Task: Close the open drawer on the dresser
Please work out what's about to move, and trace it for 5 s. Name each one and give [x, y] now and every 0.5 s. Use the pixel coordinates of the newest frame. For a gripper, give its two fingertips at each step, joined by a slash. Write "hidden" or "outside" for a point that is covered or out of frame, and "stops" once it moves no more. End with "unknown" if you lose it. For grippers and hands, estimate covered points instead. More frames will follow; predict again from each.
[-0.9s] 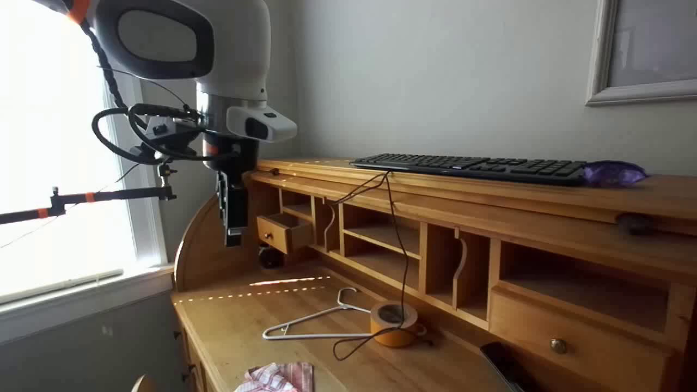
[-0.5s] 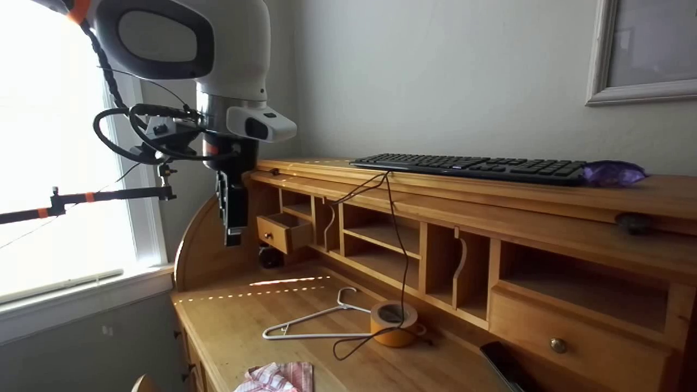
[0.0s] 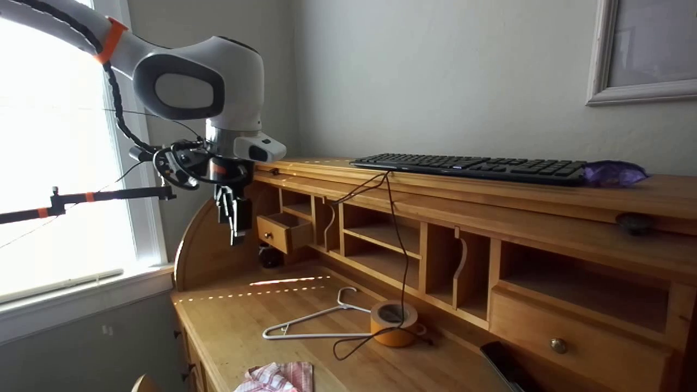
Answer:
small wooden drawer with knob: [286, 232] [286, 232] [286, 232] [286, 232] [286, 232] [286, 232] [290, 231] [295, 230] [299, 228] stops
gripper: [239, 245]/[226, 225] [253, 253]/[247, 246] [272, 241]/[271, 240] [273, 239]/[273, 239] [269, 239]/[269, 239] [272, 238]/[272, 238] [273, 235]/[273, 234] [285, 229]/[284, 228] [291, 227]/[291, 226] [295, 225]/[295, 225] [284, 231]/[284, 231]

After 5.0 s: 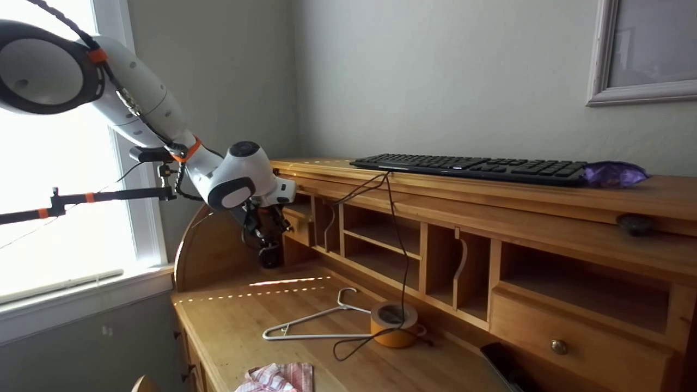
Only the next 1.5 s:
gripper: [284, 231]/[284, 231] [268, 237]/[266, 236] [215, 212]/[202, 204] [198, 171]/[178, 162]

